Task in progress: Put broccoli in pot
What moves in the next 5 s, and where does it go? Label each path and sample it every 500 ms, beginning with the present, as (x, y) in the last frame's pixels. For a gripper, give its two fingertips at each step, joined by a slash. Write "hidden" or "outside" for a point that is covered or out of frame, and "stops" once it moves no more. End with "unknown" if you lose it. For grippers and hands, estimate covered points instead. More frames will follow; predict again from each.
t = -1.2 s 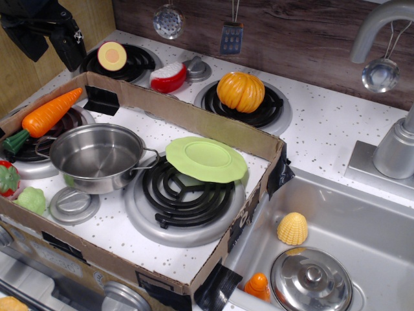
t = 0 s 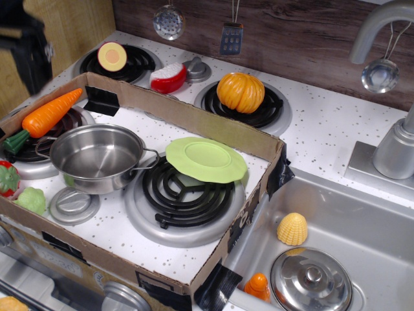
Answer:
green toy broccoli: (30, 201) (30, 201) (30, 201) (30, 201) (31, 201) (32, 203) (31, 204) (20, 184) (22, 143) (45, 97) (63, 109)
black robot gripper: (0, 84)/(34, 94) (0, 118)/(36, 129) (0, 151)/(37, 164) (0, 181)/(40, 196) (9, 192)/(51, 205) (14, 200)/(56, 211) (15, 201)/(51, 212) (9, 178)/(42, 190) (13, 136)/(47, 147) (35, 91)/(71, 100) (49, 98)/(87, 105)

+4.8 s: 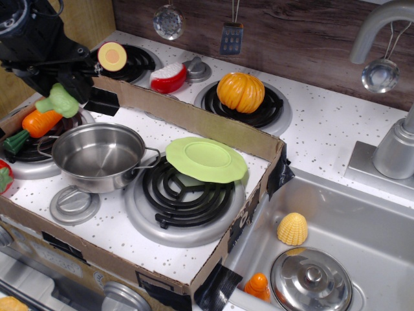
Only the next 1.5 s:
green toy broccoli: (59, 102) (69, 120) (79, 139) (87, 154)
black robot gripper: (47, 96)/(83, 103) (53, 101)/(93, 107) (59, 105)/(103, 111) (63, 109)/(111, 115)

